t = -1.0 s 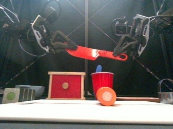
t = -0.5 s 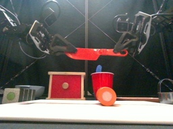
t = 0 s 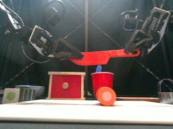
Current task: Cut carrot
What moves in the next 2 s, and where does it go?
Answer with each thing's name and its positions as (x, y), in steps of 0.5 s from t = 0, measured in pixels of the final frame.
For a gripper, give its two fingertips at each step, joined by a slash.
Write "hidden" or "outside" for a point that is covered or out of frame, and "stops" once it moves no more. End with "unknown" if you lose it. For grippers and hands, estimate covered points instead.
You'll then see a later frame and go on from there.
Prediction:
red plastic knife: (101, 57) (109, 69) (112, 76) (112, 79) (112, 83)
left gripper: (83, 57)/(82, 56) (89, 69)/(88, 68) (92, 76)/(91, 75) (92, 80)/(91, 78) (91, 83)/(90, 81)
right gripper: (126, 52)/(127, 51) (140, 62)/(141, 61) (144, 68)/(145, 67) (144, 73)/(145, 72) (144, 78)/(145, 76)

